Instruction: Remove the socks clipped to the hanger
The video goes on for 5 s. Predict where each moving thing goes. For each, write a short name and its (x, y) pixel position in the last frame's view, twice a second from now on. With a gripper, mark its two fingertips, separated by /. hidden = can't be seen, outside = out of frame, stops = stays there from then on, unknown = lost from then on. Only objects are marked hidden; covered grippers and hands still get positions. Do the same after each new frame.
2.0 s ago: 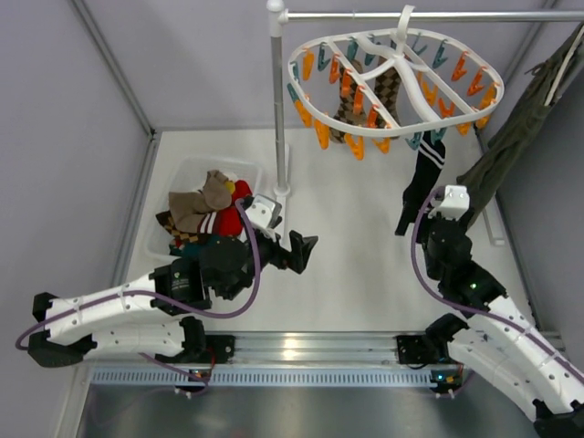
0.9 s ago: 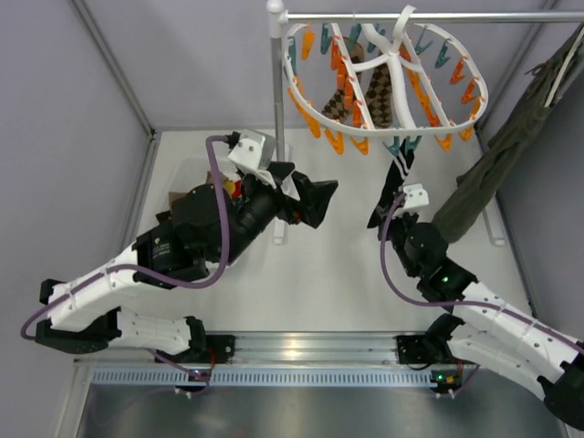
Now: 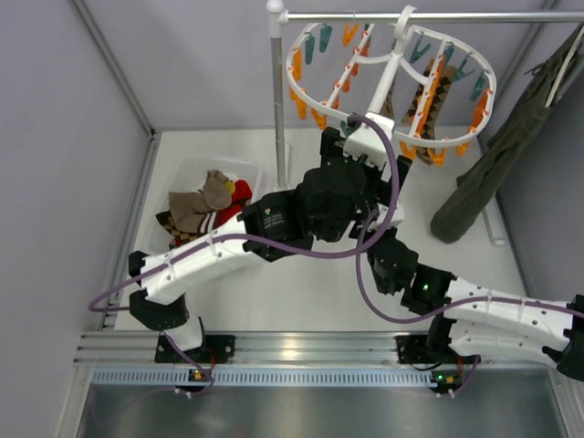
black sock with white stripes: (363, 192) (360, 192) (358, 193) (356, 205) (351, 255) (346, 251) (312, 231) (251, 196) (214, 188) (214, 204) (214, 203)
brown argyle sock: (388, 99) (387, 95) (386, 93) (388, 94) (387, 98) (364, 113) (358, 101) (349, 111) (335, 117) (336, 123) (333, 118)
brown argyle sock: (429, 108) (427, 107) (427, 105) (430, 103) (427, 106) (403, 123) (399, 100) (387, 104) (373, 105) (362, 105) (370, 104)
white oval clip hanger: (391, 83) (391, 83) (391, 82) (392, 82) (396, 83) (396, 87) (403, 85) stops
robot's left gripper: (353, 149)/(396, 166) (355, 145)/(394, 158) (363, 142)/(393, 152) (376, 139)/(385, 142) (368, 142)/(395, 150) (308, 166)/(348, 177) (206, 188)/(246, 182) (165, 211)/(203, 198) (152, 234)/(189, 219) (185, 231)/(218, 224) (275, 232)/(299, 238)
robot's right gripper: (362, 213)/(363, 213) (357, 214)/(358, 214) (352, 216)/(354, 216) (350, 220)/(351, 219) (351, 240)/(352, 239) (344, 242)/(345, 241) (309, 222)/(310, 221) (242, 186)/(243, 185) (199, 195)/(220, 175) (254, 215)/(282, 189) (343, 243)/(375, 226)

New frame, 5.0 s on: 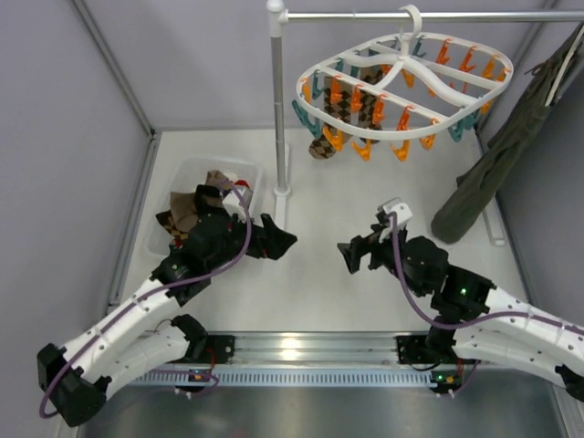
brown argyle sock: (332, 119) (341, 116) (338, 116) (349, 109) (353, 107) (352, 107) (346, 108) (340, 113) (332, 122) (320, 144) (317, 159)
brown argyle sock: (370, 104) (370, 100) (376, 105) (380, 99) (387, 103) (392, 109) (395, 117) (393, 115) (384, 111) (346, 100) (339, 118)
robot's left gripper: (271, 232)/(295, 238) (317, 213)/(343, 224) (337, 177)/(364, 190) (324, 151)/(350, 161) (336, 131)/(361, 143) (348, 132)/(348, 132) (336, 144)/(336, 144) (330, 153)/(330, 153) (326, 167)/(326, 167) (313, 179)/(313, 179) (309, 194)/(309, 194)
robot's right gripper: (339, 242)/(370, 225) (372, 240)/(405, 228) (369, 246)/(400, 231) (355, 250)/(385, 232) (343, 258)/(370, 234) (333, 260)/(359, 234) (347, 255)/(373, 230) (362, 253)/(390, 231) (369, 252)/(397, 232) (374, 250)/(403, 230) (382, 247)/(410, 227)

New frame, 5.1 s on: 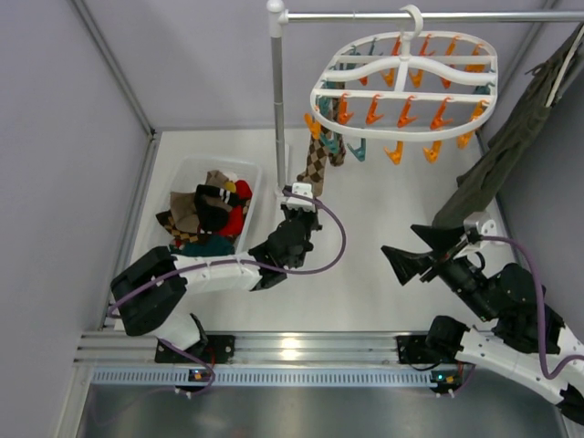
brown argyle sock: (316, 162) (328, 179) (335, 181) (336, 181) (343, 187) (358, 194) (371, 196) (375, 201) (372, 209) (371, 211) (374, 231)
brown argyle sock: (337, 123) (328, 132) (321, 137) (329, 137) (325, 135) (320, 138) (321, 148) (323, 155) (324, 160) (326, 154) (326, 151)
white oval clip hanger: (404, 86) (411, 84) (415, 84) (414, 84) (416, 84) (416, 84) (415, 84) (417, 84) (418, 83) (417, 80) (419, 77)
robot's left gripper: (313, 195)/(313, 195) (334, 210)/(334, 210) (340, 214)/(340, 214) (344, 215)/(344, 215) (302, 211)/(336, 220) (305, 188)/(337, 201) (325, 146)/(349, 161) (345, 140)/(366, 155) (359, 132)/(376, 144) (372, 135)/(376, 138) (375, 132)/(378, 135)
robot's right gripper: (384, 244)/(412, 224) (356, 227)/(388, 213) (334, 194)/(361, 187) (336, 181)/(337, 180) (342, 188)/(343, 187) (369, 195)/(370, 194) (376, 202)/(377, 202) (379, 210)/(380, 209) (375, 215)/(376, 214) (373, 217)/(373, 216) (370, 230)/(371, 229)

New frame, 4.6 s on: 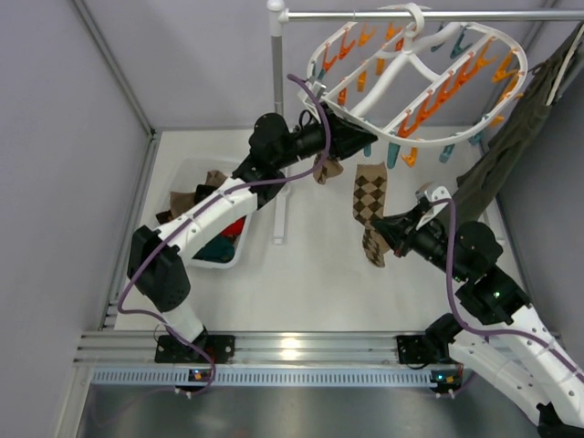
brown argyle sock: (371, 212) (375, 238) (376, 247) (380, 248) (388, 247) (383, 248) (345, 248) (281, 231) (242, 217) (217, 211) (220, 203)
brown argyle sock: (327, 151) (326, 151) (333, 163) (339, 172) (355, 180) (339, 171) (341, 171) (331, 149) (333, 145) (332, 141) (328, 135)
robot's left gripper: (373, 133)/(376, 136) (376, 132)/(379, 135) (385, 135)/(390, 138) (404, 137)/(412, 141) (415, 145)/(437, 161) (389, 164)/(426, 189) (257, 179)/(297, 179) (181, 200)/(218, 186) (154, 211)/(192, 197) (154, 213)/(192, 201) (184, 212)/(220, 208)
robot's right gripper: (372, 219)/(373, 218) (371, 231)/(372, 230) (377, 227)/(378, 227) (381, 227)/(382, 227) (390, 228)/(391, 227) (388, 229)/(389, 229) (342, 229)/(343, 229) (276, 212)/(276, 211) (211, 170)/(212, 170) (189, 193)/(212, 177) (231, 204)/(257, 186)

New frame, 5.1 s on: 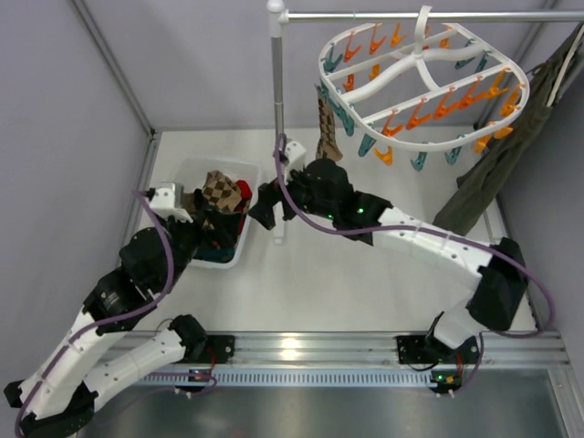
brown argyle sock: (327, 133) (325, 135) (328, 139) (328, 139) (333, 142) (340, 158) (347, 172) (351, 181) (357, 184) stops
robot's left gripper: (206, 212)/(240, 213) (281, 197)/(310, 207) (311, 166)/(341, 177) (322, 147)/(352, 157) (326, 150)/(326, 150) (350, 177)/(350, 177) (355, 197)/(355, 197) (353, 203)/(354, 203) (357, 207)/(358, 207) stops
robot's right gripper: (248, 213)/(273, 192) (331, 233)/(361, 214) (369, 235)/(401, 221) (377, 239)/(409, 224) (374, 241)/(406, 225) (417, 222)/(448, 210) (420, 189)/(449, 173) (347, 158)/(370, 149) (346, 149)/(369, 142) (353, 150)/(376, 143) (367, 150)/(390, 143)

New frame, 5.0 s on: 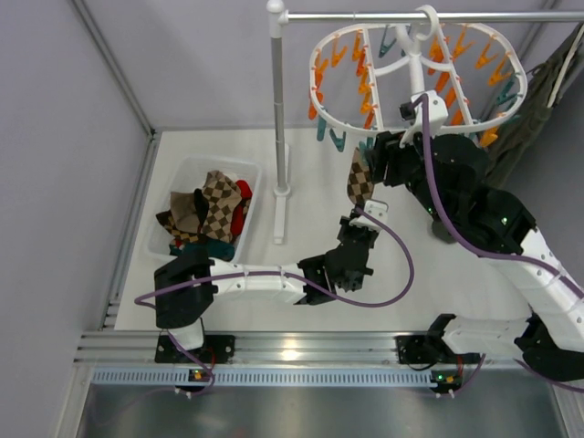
brown argyle sock: (221, 201) (221, 201) (221, 201) (221, 201) (221, 201) (221, 207) (219, 215) (216, 219) (214, 219) (214, 206) (218, 199)
brown argyle sock: (360, 183) (360, 184) (359, 183) (353, 203) (281, 206) (225, 187) (227, 199) (221, 205) (217, 205) (217, 195) (219, 189)
white oval clip hanger: (418, 78) (419, 77) (419, 73) (422, 75) (420, 78) (422, 80) (420, 81) (425, 81) (420, 83) (428, 83) (421, 84)
white plastic basket of socks: (204, 212) (204, 212) (204, 212) (204, 212) (204, 212) (204, 212) (204, 212) (202, 214) (200, 214) (202, 202) (205, 195)
robot's left gripper: (361, 206)/(362, 207) (363, 207)/(363, 208) (363, 208)/(363, 208) (351, 217)/(351, 217) (285, 206)/(285, 206) (213, 172)/(213, 172) (218, 191)/(219, 191) (214, 204)/(214, 204) (211, 204)/(212, 204) (211, 193)/(211, 193) (214, 189)/(214, 187)
robot's right gripper: (367, 150)/(390, 143) (350, 152)/(370, 144) (352, 141)/(363, 137) (353, 135)/(361, 133) (339, 154)/(375, 143) (365, 193)/(396, 171) (385, 224)/(413, 199) (389, 234)/(418, 210) (389, 234)/(418, 211) (388, 235)/(418, 213) (386, 237)/(415, 216)

